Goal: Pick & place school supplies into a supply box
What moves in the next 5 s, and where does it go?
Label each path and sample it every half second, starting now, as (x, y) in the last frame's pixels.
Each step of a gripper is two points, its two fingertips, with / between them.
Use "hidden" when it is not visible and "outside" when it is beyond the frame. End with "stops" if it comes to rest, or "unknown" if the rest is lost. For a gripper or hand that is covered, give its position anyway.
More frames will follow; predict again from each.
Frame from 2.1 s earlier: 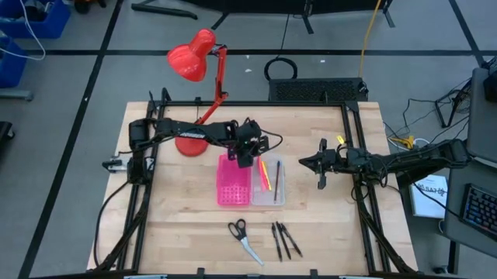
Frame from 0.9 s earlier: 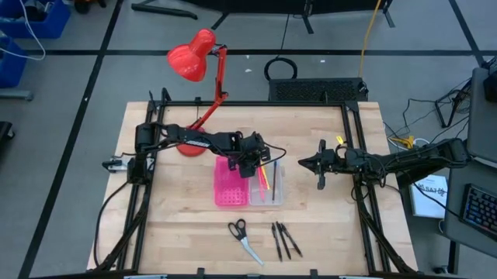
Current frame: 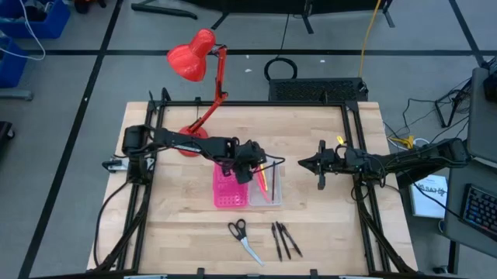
robot's left gripper: (257, 165)/(250, 167) (250, 166)/(246, 168) (225, 172)/(225, 172) (203, 174)/(203, 174) (204, 174)/(204, 174) (206, 167)/(206, 167) (207, 163)/(207, 163) (206, 146)/(206, 146) (206, 146)/(206, 147) (207, 151)/(208, 152) (207, 151)/(207, 152)
robot's right gripper: (298, 162)/(298, 162) (298, 162)/(298, 162) (298, 163)/(298, 163) (298, 159)/(298, 159) (298, 161)/(298, 161) (298, 160)/(298, 160) (295, 155)/(295, 155) (295, 176)/(295, 176) (297, 229)/(298, 228) (290, 251)/(297, 245) (294, 249)/(299, 244)

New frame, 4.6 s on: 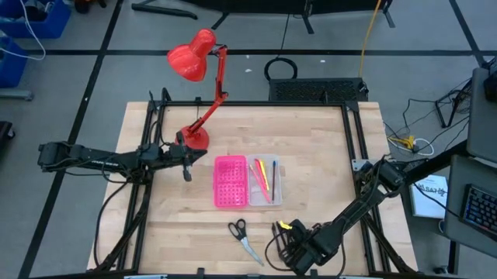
black pen: hidden hidden hidden hidden (285, 201) hidden hidden hidden (263, 175) stops
robot's right gripper: (292, 249)/(299, 243) (296, 249)/(301, 244) (301, 242)/(302, 241) (302, 236)/(303, 235) (275, 199)/(276, 199) (257, 183)/(258, 183) (259, 178)/(260, 178) (259, 179)/(264, 179) (261, 178)/(266, 176) (273, 208)/(273, 207) (262, 230)/(262, 230)

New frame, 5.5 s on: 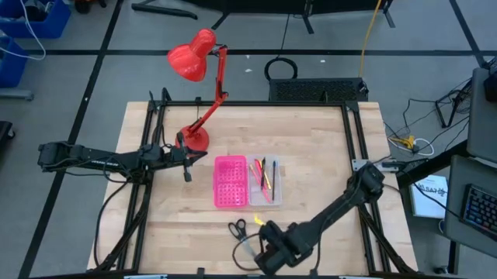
black pen: hidden hidden hidden hidden (276, 243) (276, 243) hidden hidden (276, 243) (276, 242) (277, 231)
robot's right gripper: (272, 249)/(272, 249) (277, 251)/(277, 250) (285, 251)/(286, 251) (287, 246)/(287, 245) (295, 232)/(295, 231) (288, 235)/(290, 232) (282, 245)/(286, 236) (285, 244)/(288, 236) (290, 244)/(293, 236) (294, 244)/(295, 241) (295, 242)/(295, 241)

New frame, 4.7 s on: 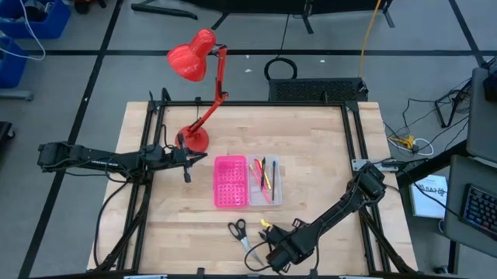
black pen: (276, 242) (277, 223) (279, 204) hidden hidden hidden hidden hidden (259, 177) stops
robot's right gripper: (295, 243)/(295, 243) (293, 237)/(294, 236) (291, 215)/(292, 214) (250, 181)/(251, 181) (251, 182)/(252, 182) (258, 181)/(259, 181) (260, 183)/(261, 183) (258, 185)/(263, 184) (260, 169)/(266, 164) (277, 180)/(278, 180) (287, 170)/(287, 170)

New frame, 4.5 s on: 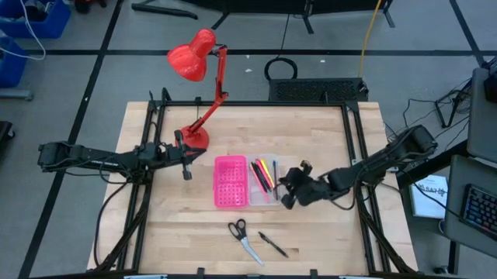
robot's left gripper: (207, 149)/(207, 150) (207, 154)/(207, 156) (207, 153)/(208, 154) (208, 154)/(208, 155) (221, 194)/(220, 195) (257, 214)/(256, 215) (239, 223)/(238, 224) (246, 228)/(240, 235) (243, 223)/(235, 229) (244, 225)/(237, 232) (245, 227)/(237, 233)
robot's right gripper: (277, 180)/(278, 180) (287, 170)/(287, 170) (302, 162)/(302, 162) (303, 156)/(303, 156) stops

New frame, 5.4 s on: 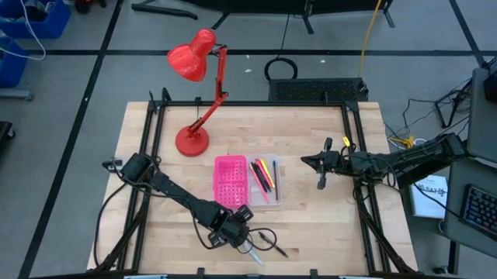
black-handled scissors: (244, 239) (244, 239) (244, 239) (244, 239) (243, 239) (242, 239) (244, 235) (252, 216) (259, 193) (257, 180) (257, 178)
robot's left gripper: (244, 226)/(237, 232) (241, 225)/(234, 231) (240, 225)/(233, 231) (239, 223)/(232, 229) (237, 224)/(231, 229) (235, 226)/(232, 228) (238, 217)/(236, 218) (251, 210)/(249, 211) (260, 173)/(258, 173) (259, 162)/(257, 162) (259, 163)/(258, 163)

